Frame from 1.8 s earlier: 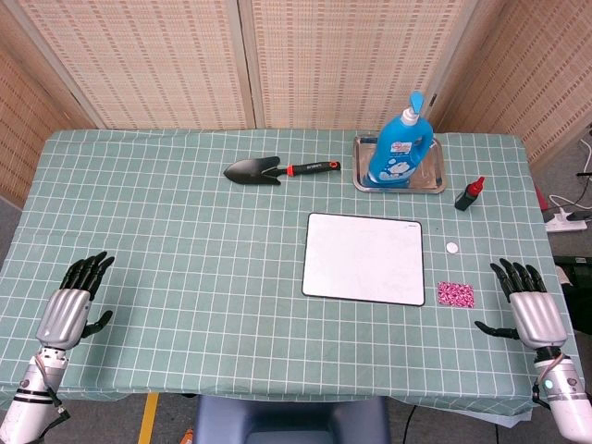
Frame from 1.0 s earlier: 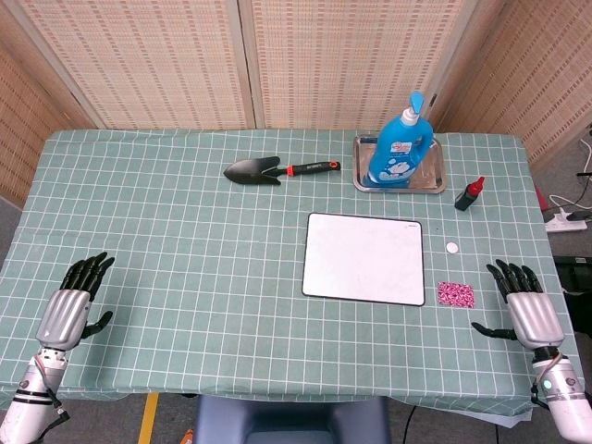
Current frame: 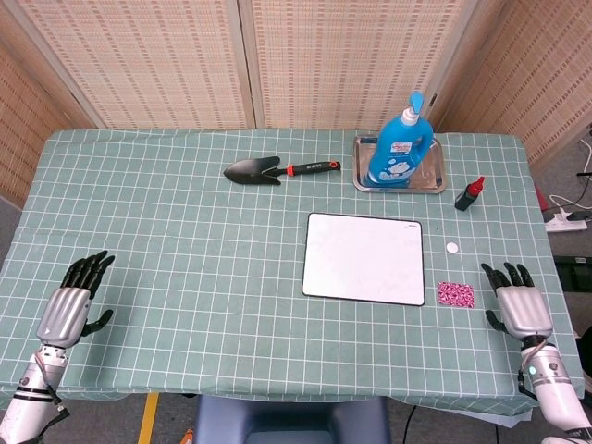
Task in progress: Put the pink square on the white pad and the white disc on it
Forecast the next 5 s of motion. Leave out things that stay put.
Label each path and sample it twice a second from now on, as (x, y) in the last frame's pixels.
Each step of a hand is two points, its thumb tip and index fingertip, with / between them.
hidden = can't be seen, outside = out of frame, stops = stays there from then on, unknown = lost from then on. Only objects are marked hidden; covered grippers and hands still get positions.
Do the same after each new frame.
pink patterned card: (456, 294) (456, 294) (456, 294) (456, 294) (456, 294) (456, 294) (456, 295) (454, 290) (417, 256) (377, 250) (369, 255)
right robot hand: (487, 311)/(482, 264) (483, 312)/(479, 269) (478, 312)/(475, 283) (472, 309)/(468, 281) (464, 308)/(462, 279) (462, 309)/(459, 281) (461, 308)/(459, 282) (458, 302)/(457, 278) (422, 269)/(420, 243) (383, 263)/(380, 239) (376, 268)/(372, 234)

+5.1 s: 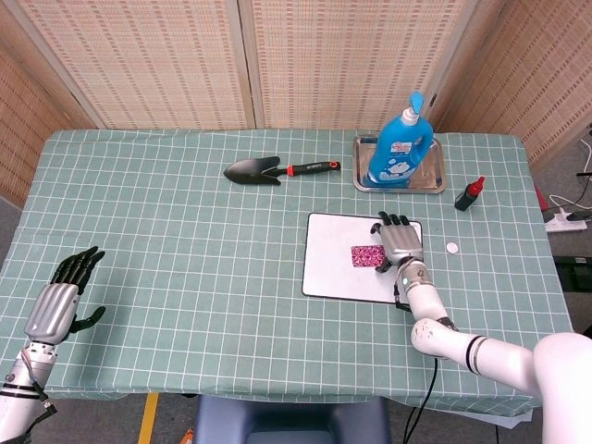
right robot hand: (376, 269)/(372, 232) (442, 265)/(444, 235) (460, 262)/(463, 239) (453, 259)/(458, 236) (453, 257)/(459, 235) (450, 259)/(456, 238) (450, 257)/(455, 237) (449, 256)/(454, 237) (448, 257)/(453, 239) stops

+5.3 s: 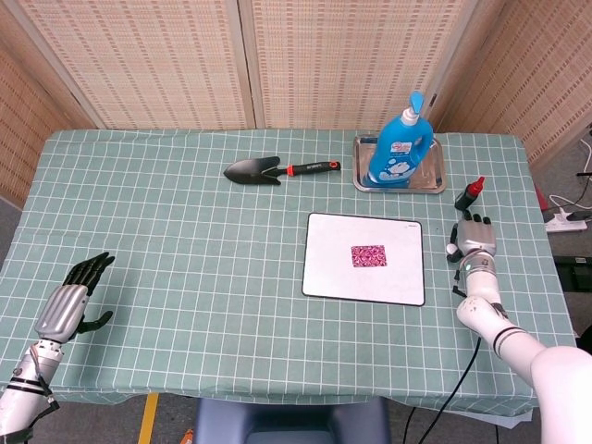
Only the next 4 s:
small white disc: (451, 248) (450, 248) (438, 246) (404, 247) (375, 255) stops
left robot hand: (111, 312)/(114, 256) (110, 312)/(113, 256) (110, 311)/(112, 256) (105, 309)/(105, 254) (101, 308)/(98, 252) (99, 307)/(96, 251) (100, 307)/(97, 251) (102, 309)/(101, 253) (103, 309)/(102, 253)
right robot hand: (448, 256)/(452, 243) (448, 255)/(451, 243) (436, 253)/(438, 240) (403, 254)/(403, 240) (375, 263)/(373, 249) (377, 264)/(370, 234) (411, 268)/(405, 222) (495, 283)/(507, 232) (547, 299)/(574, 249)

